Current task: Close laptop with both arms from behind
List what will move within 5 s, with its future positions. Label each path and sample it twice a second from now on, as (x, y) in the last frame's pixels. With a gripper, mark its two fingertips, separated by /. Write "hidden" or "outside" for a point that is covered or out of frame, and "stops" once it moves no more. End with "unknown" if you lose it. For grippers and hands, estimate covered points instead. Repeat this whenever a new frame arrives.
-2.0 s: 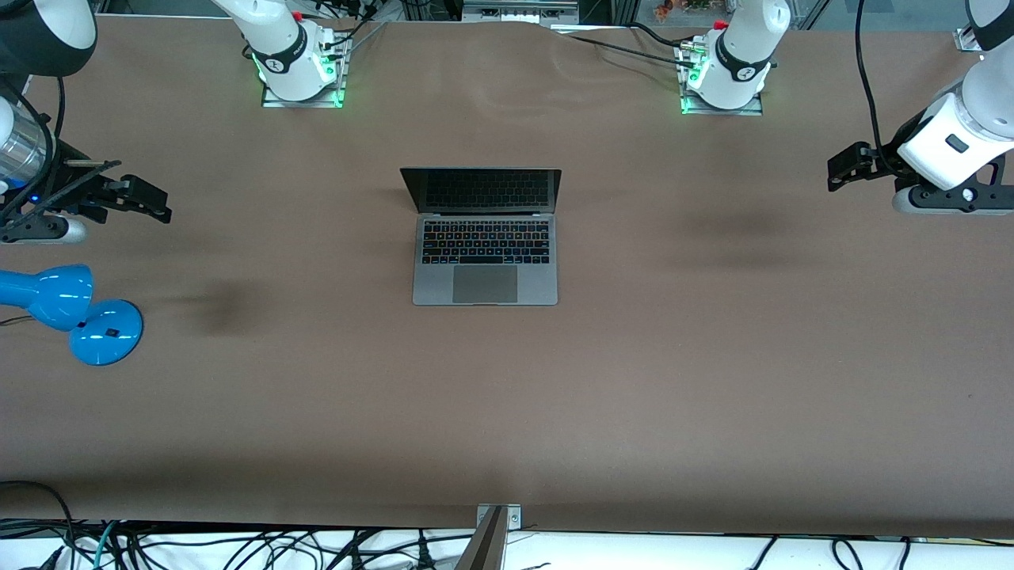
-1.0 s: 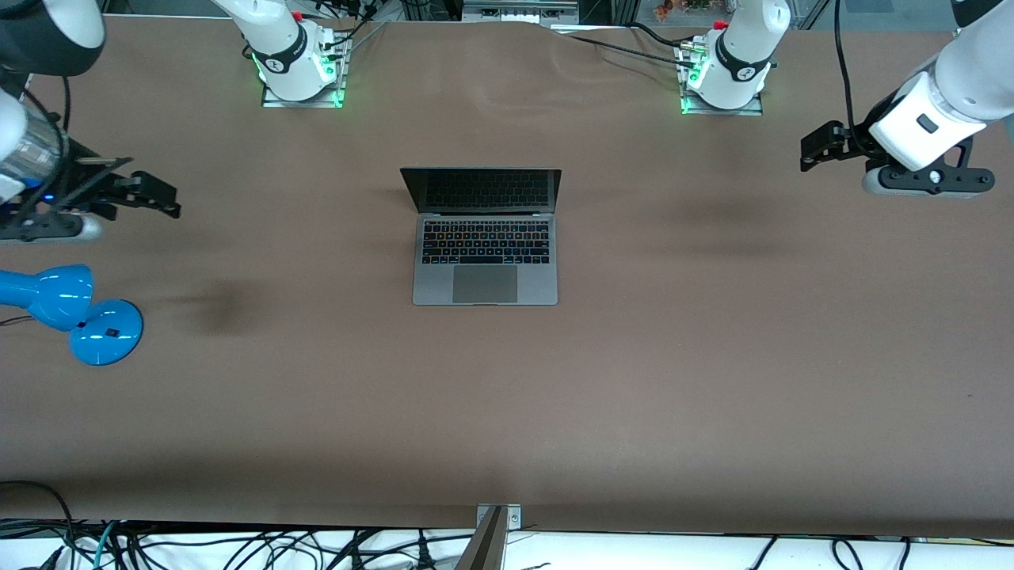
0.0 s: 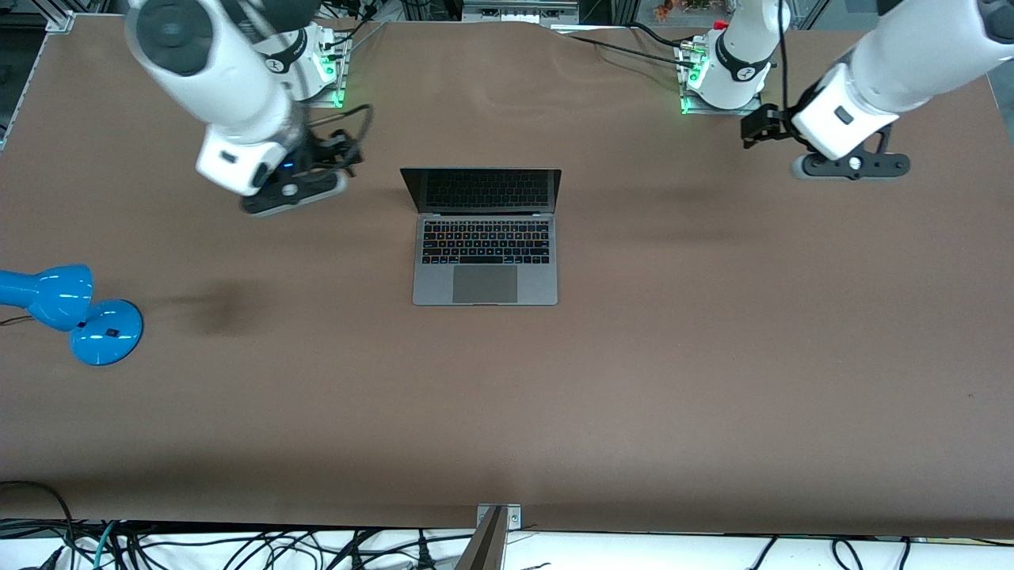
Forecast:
grey laptop: (485, 236) (485, 236) (485, 236) (485, 236) (485, 236) (485, 238) (485, 247) (485, 257) stops
robot's left gripper: (746, 142)/(805, 143) (688, 131)/(744, 128) (623, 122)/(676, 118) (568, 125)/(614, 118) (546, 113)/(559, 110) (535, 129)/(535, 129) (537, 145)/(537, 145) (542, 181)/(543, 181) (542, 207)/(542, 207) (546, 230)/(546, 230) (546, 252)/(546, 251)
robot's right gripper: (296, 189)/(350, 173) (368, 165)/(411, 159) (411, 151)/(414, 151) (416, 139)/(417, 139) (419, 144)/(420, 144) (423, 164)/(424, 164) (413, 187)/(414, 187) (406, 209)/(407, 209) (411, 220)/(412, 220) (415, 234)/(416, 234) (416, 248)/(416, 248)

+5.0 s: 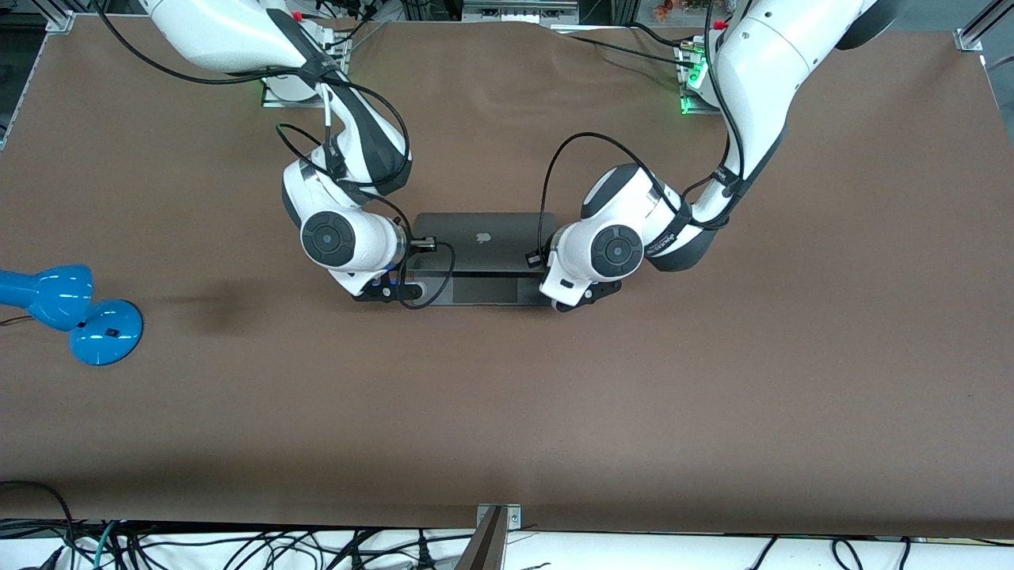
robot's left gripper: (546, 251)/(546, 251) (546, 264)/(546, 263) (547, 275)/(547, 275) (548, 282)/(548, 282) (548, 283)/(548, 283) (546, 289)/(551, 286) (538, 292)/(572, 278) (575, 270)/(623, 259) (643, 244)/(698, 233) (693, 210)/(753, 204) (765, 167)/(827, 169)
robot's right gripper: (416, 247)/(416, 247) (419, 261)/(420, 261) (423, 273)/(424, 273) (425, 283)/(426, 283) (424, 288)/(424, 288) (417, 296)/(430, 294) (371, 285)/(416, 275) (268, 252)/(323, 247) (179, 218)/(238, 221) (124, 188)/(183, 198) (101, 191)/(159, 202)

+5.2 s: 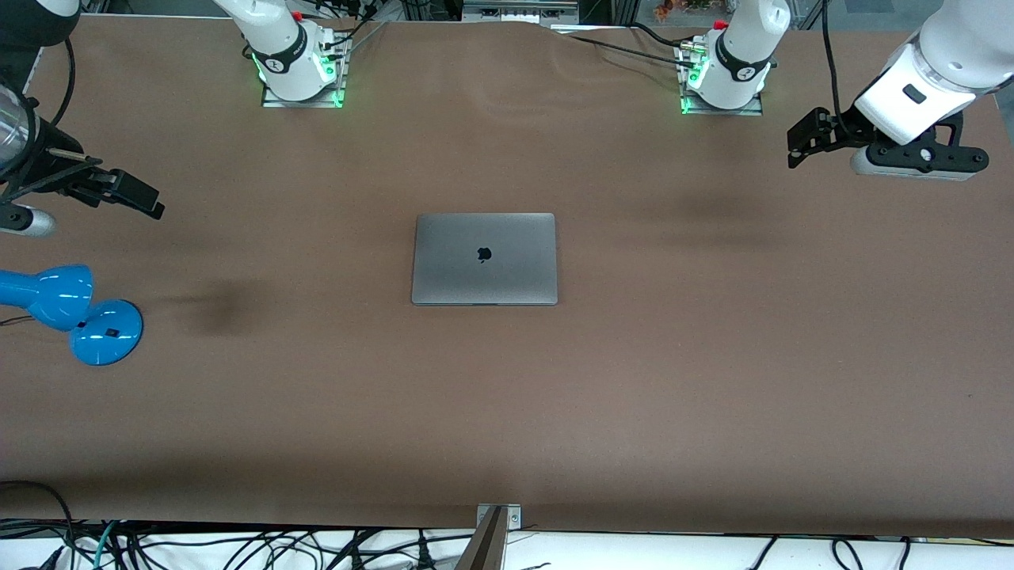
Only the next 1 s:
robot's left gripper: (791, 163)/(853, 167) (787, 164)/(850, 170) (799, 183)/(868, 190)

